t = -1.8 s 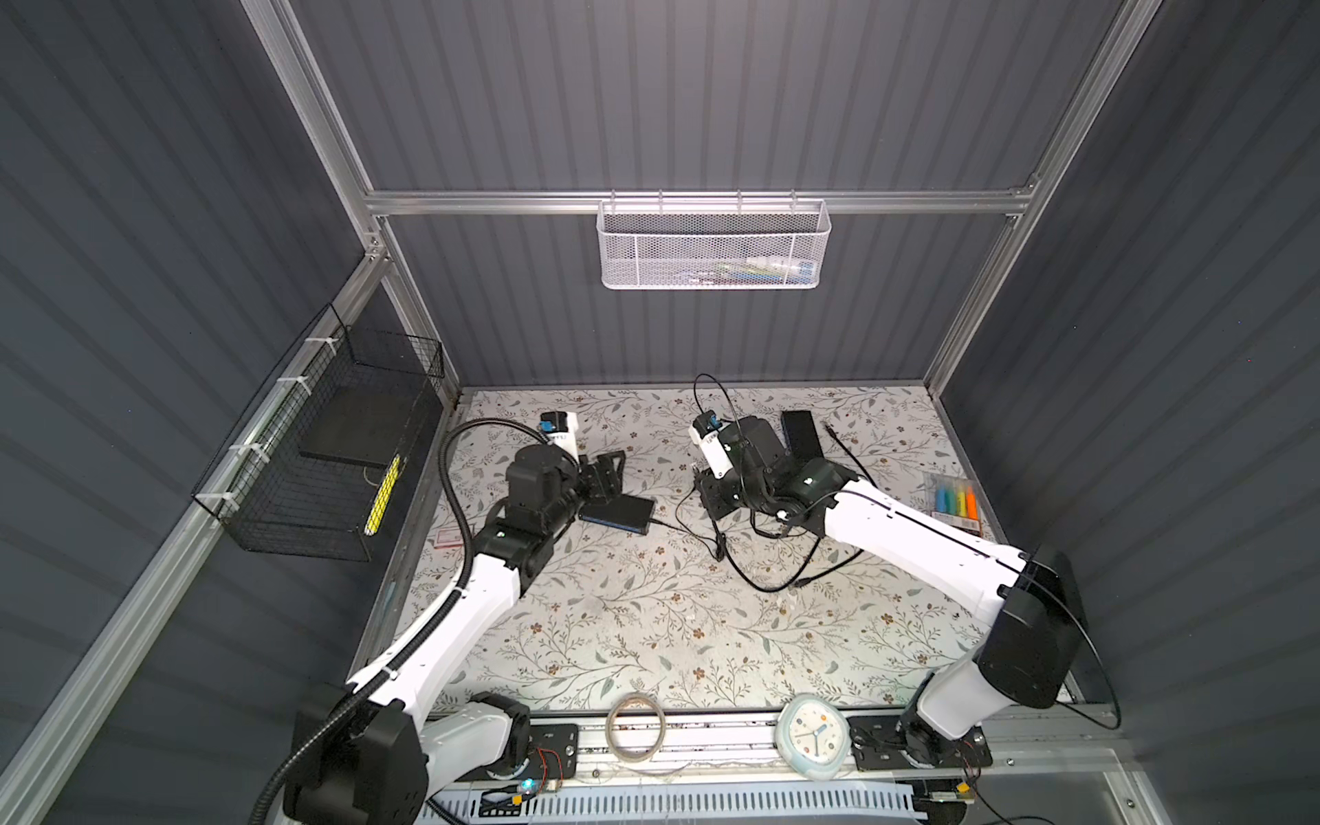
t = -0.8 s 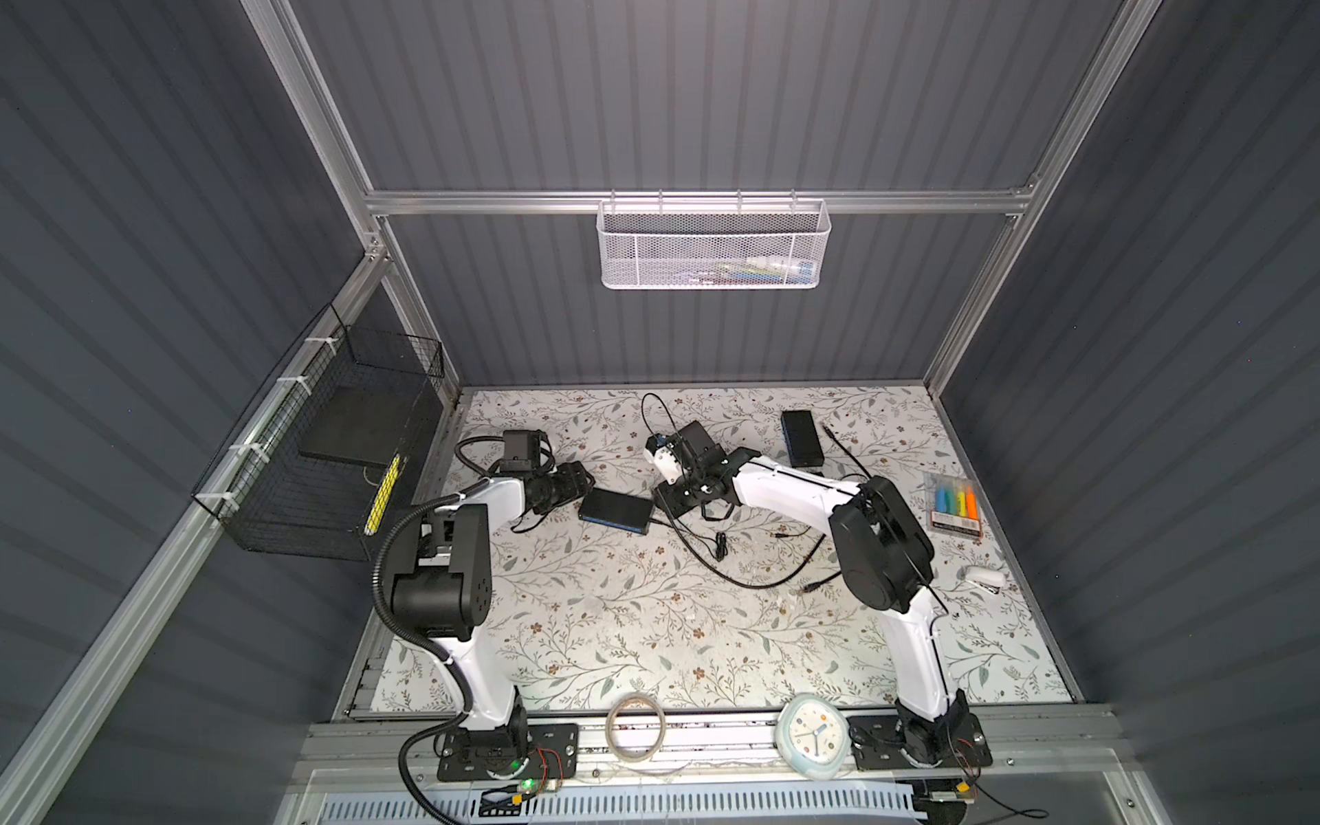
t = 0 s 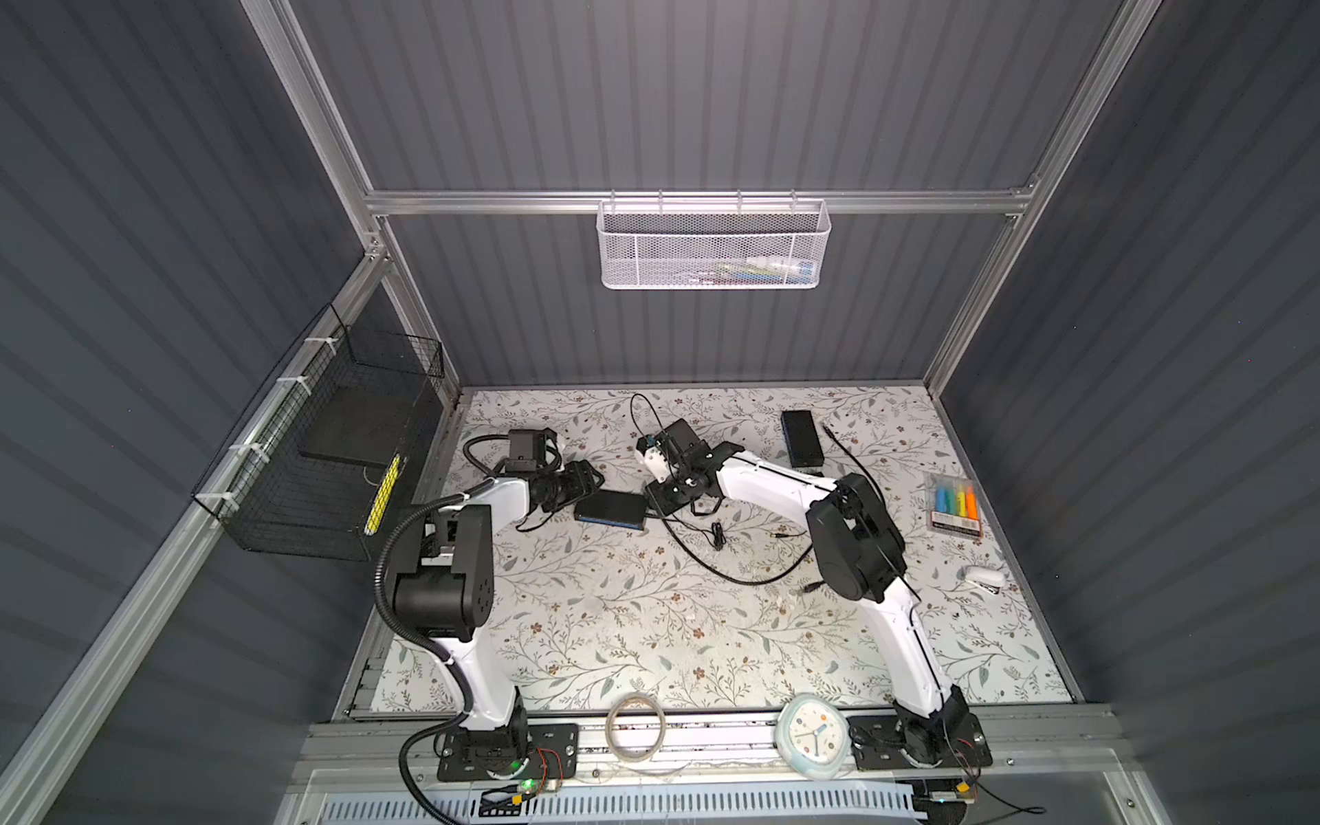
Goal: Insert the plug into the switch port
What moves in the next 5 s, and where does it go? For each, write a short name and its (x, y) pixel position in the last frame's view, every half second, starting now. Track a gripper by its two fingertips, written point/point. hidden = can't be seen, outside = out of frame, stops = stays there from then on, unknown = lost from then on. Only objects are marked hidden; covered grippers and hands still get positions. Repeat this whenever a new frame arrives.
black power adapter with thin cord: (716, 526) (709, 518) (708, 516) (707, 516) (707, 516) (703, 512) (697, 501) (697, 501) (692, 498) stops
robot's right gripper: (650, 505)/(654, 503) (640, 501)/(643, 499) (646, 497)/(649, 495) (652, 515)/(656, 512) (630, 549)/(633, 546) (622, 541)/(625, 538) (639, 532)/(642, 529) stops

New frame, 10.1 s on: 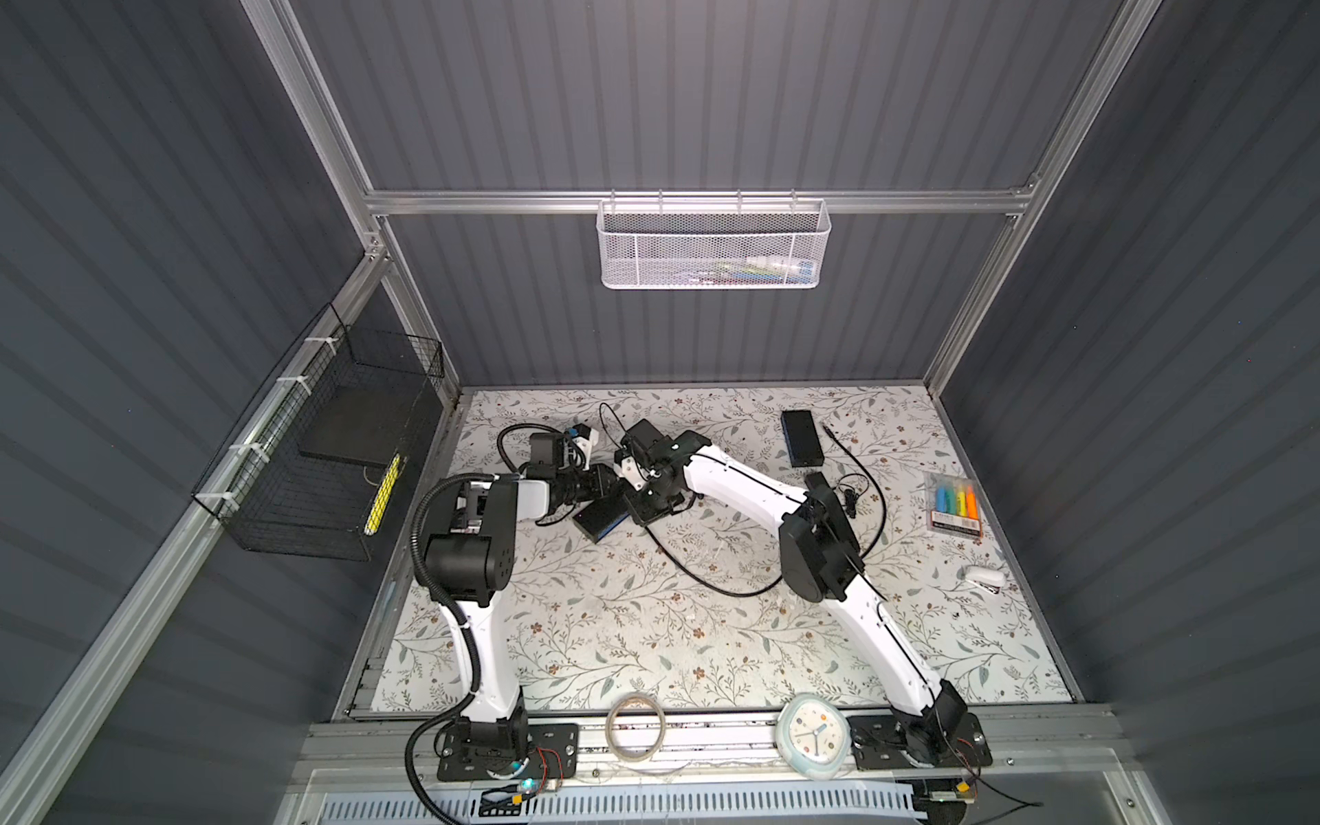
robot's right gripper: (636, 520)/(640, 518) (638, 522)/(643, 520) (640, 526)/(644, 524) (640, 526)/(644, 524) (639, 524)/(644, 523) (641, 525)/(645, 524) (645, 514)/(656, 508) (664, 531)/(676, 522) (653, 543)/(663, 533) stops

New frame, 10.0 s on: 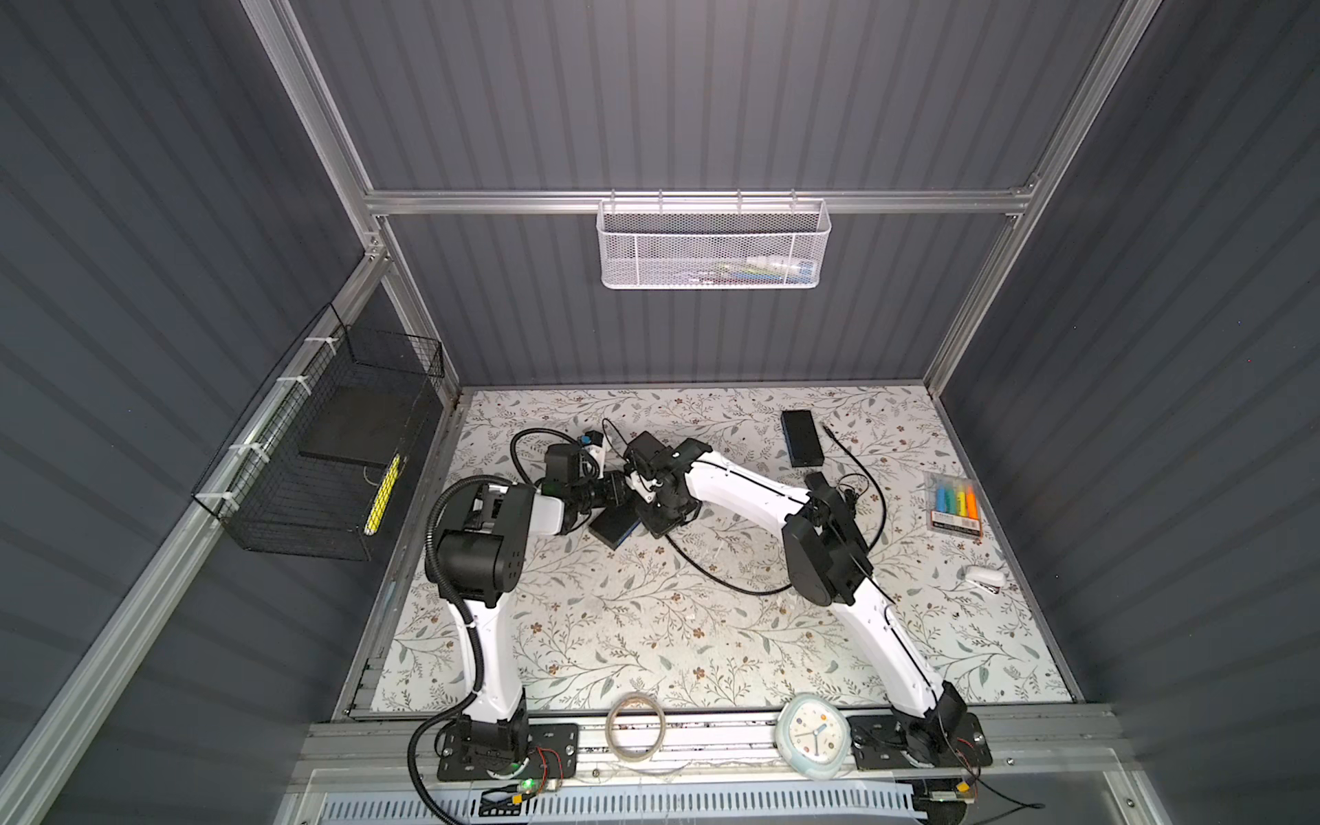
black network switch with blue ports: (621, 518) (619, 517) (619, 516) (619, 516) (619, 515) (609, 511) (561, 499) (517, 488) (511, 482) (505, 475) (503, 472)
black ethernet cable with plugs: (738, 590) (738, 590) (738, 590) (738, 590) (738, 590) (730, 582) (690, 542) (648, 498) (625, 461) (628, 451) (629, 448)
black power adapter with thin cord: hidden hidden hidden (705, 476) (705, 476) (703, 475) (691, 469) (670, 459) (628, 440) (620, 432) (617, 429)
robot's left gripper: (634, 486)/(642, 484) (625, 489)/(639, 485) (607, 441)/(642, 442) (599, 490)/(640, 511) (600, 511)/(632, 536) (607, 506)/(630, 524) (553, 495)/(582, 506) (500, 494)/(531, 490) (491, 486)/(520, 476) (482, 481)/(523, 469) (526, 428)/(579, 430)
robot's right gripper: (655, 529)/(657, 527) (645, 529)/(653, 522) (688, 515)/(707, 499) (732, 520)/(772, 496) (739, 521)/(775, 506) (758, 512)/(800, 500) (763, 510)/(807, 498) (761, 512)/(806, 501) (757, 510)/(802, 498) (755, 516)/(799, 503) (772, 489)/(819, 482)

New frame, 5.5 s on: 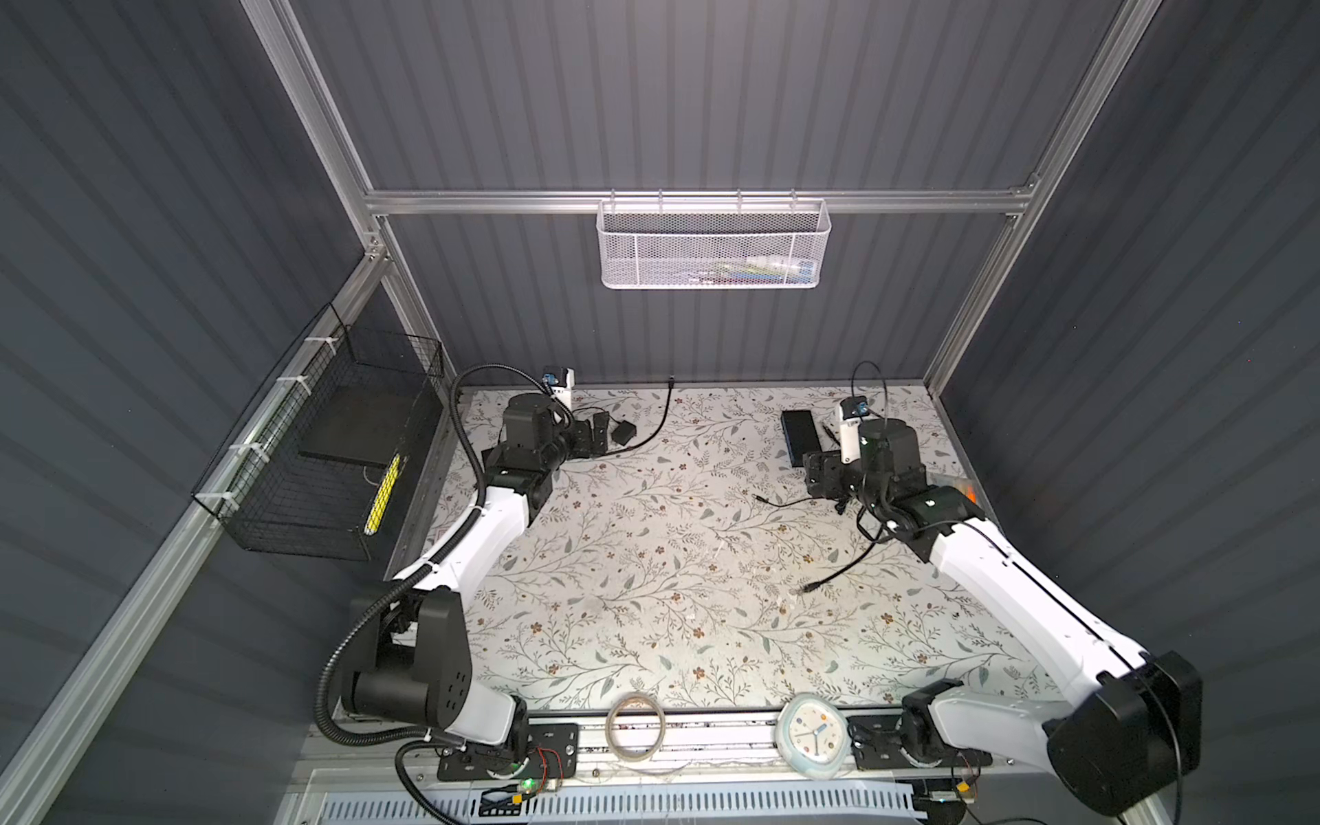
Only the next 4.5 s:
plain black network switch: (802, 437) (802, 437) (802, 437) (773, 458) (735, 483) (698, 508) (681, 523) stops
robot's left gripper: (557, 411)/(605, 415) (587, 438)/(633, 446) (549, 460)/(601, 466) (533, 469)/(588, 475) (532, 471)/(585, 474) (535, 478)/(586, 475) (535, 488)/(584, 483) (535, 488)/(584, 483) (583, 500)/(622, 502) (601, 507)/(636, 509)
robot's right gripper: (808, 458)/(857, 452) (796, 444)/(836, 444) (786, 440)/(821, 441) (783, 454)/(814, 454) (771, 466)/(800, 462) (684, 524)/(717, 521) (669, 545)/(701, 543) (661, 550)/(699, 545) (758, 515)/(786, 495) (780, 518)/(796, 503)

